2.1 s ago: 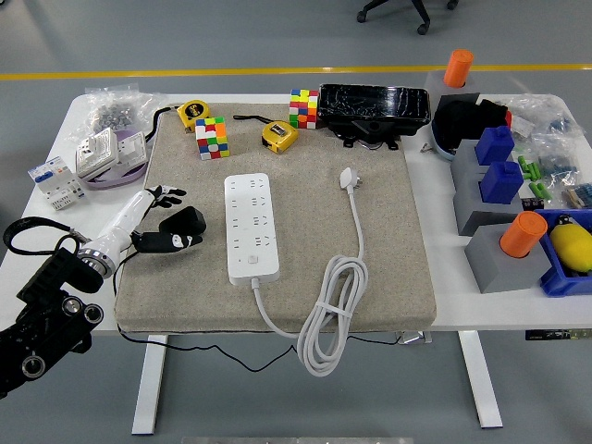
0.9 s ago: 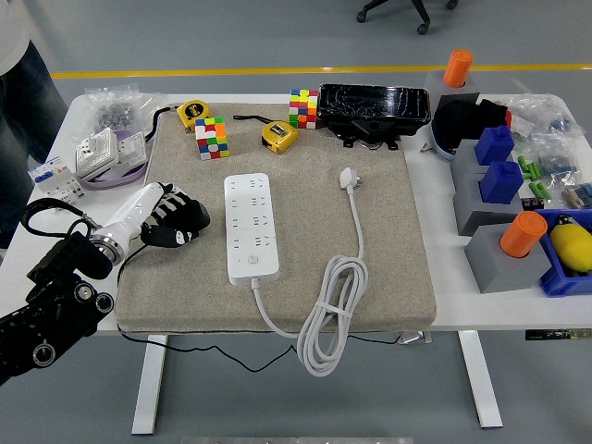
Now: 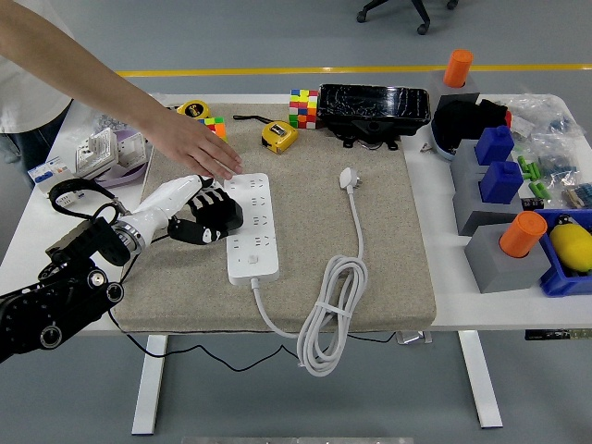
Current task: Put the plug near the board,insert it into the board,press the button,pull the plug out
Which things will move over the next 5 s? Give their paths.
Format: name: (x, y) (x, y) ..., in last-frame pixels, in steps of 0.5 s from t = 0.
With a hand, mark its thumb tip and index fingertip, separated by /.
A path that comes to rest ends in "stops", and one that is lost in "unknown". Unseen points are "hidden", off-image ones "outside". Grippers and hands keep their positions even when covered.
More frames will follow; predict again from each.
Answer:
left robot hand: (226, 233)/(221, 192) (223, 233)/(217, 192) (221, 235)/(216, 194) (220, 236)/(225, 188) (217, 233)/(215, 183) (218, 238)/(207, 200) (231, 237)/(218, 206) (251, 234)/(241, 206) (268, 235)/(261, 209) (277, 234)/(270, 208) (276, 230)/(270, 205)
human hand: (228, 162)/(242, 168) (242, 178)/(260, 185) stops

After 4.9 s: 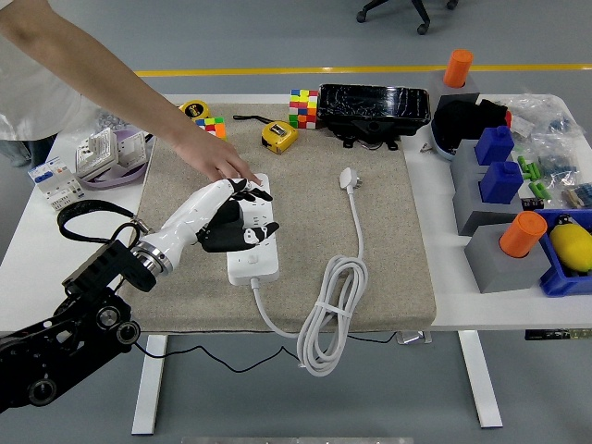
left robot hand: (278, 225)/(272, 199) (265, 253)/(260, 229) (248, 284)/(259, 247) (243, 288)/(256, 255) (244, 288)/(258, 258) (250, 278)/(262, 250) (251, 276)/(262, 249) (252, 284)/(261, 254) (246, 284)/(258, 252) (244, 285)/(256, 254) (242, 286)/(256, 257)
human hand: (242, 177)/(260, 184) (236, 168)/(253, 178) outside outside outside outside (211, 80)/(219, 103) (248, 148)/(257, 169) (256, 163)/(265, 182) stops

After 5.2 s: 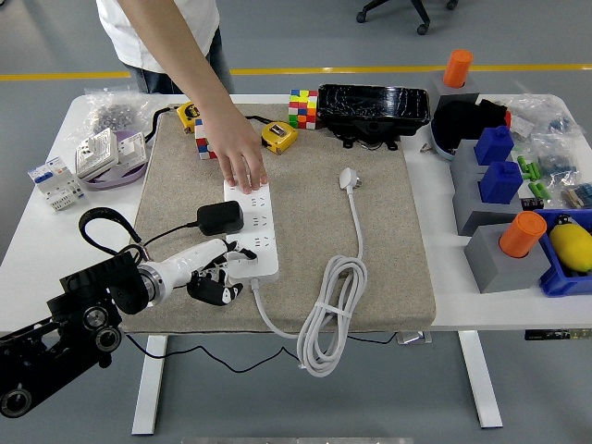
black power adapter plug: (220, 217) (220, 217) (220, 217) (220, 217) (220, 217) (221, 216) (223, 211) (197, 194) (189, 213) (184, 219) (184, 219)
left robot hand: (241, 286)/(255, 257) (243, 279)/(256, 249) (253, 236)/(258, 204) (250, 216)/(246, 181) (238, 229)/(234, 183) (234, 232)/(223, 192) (235, 227)/(223, 186) (211, 210)/(197, 172) (203, 225)/(192, 187) (199, 226)/(190, 184) (171, 154)/(148, 122)
human hand: (256, 164)/(265, 182) (256, 164)/(265, 182) (256, 164)/(265, 182) (256, 164)/(265, 182) (256, 164)/(265, 182) (257, 164)/(266, 182) (258, 164)/(267, 183) (256, 164)/(265, 182) (167, 36)/(169, 51) (166, 6)/(159, 12) outside

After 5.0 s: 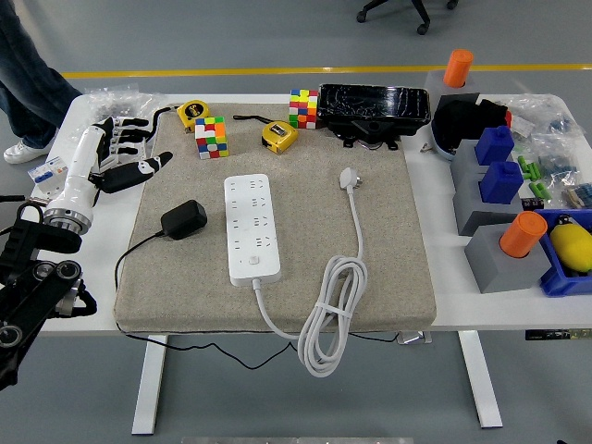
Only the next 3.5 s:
left robot hand: (171, 154)/(148, 122) (138, 124)/(123, 105) (134, 120)/(120, 101) (128, 121)/(113, 103) (124, 129)/(109, 112) (120, 141)/(106, 124) (115, 143)/(102, 126) (113, 136)/(99, 120)
right robot hand: outside (558, 442)/(553, 431) (555, 442)/(549, 426) (552, 442)/(545, 423) stops

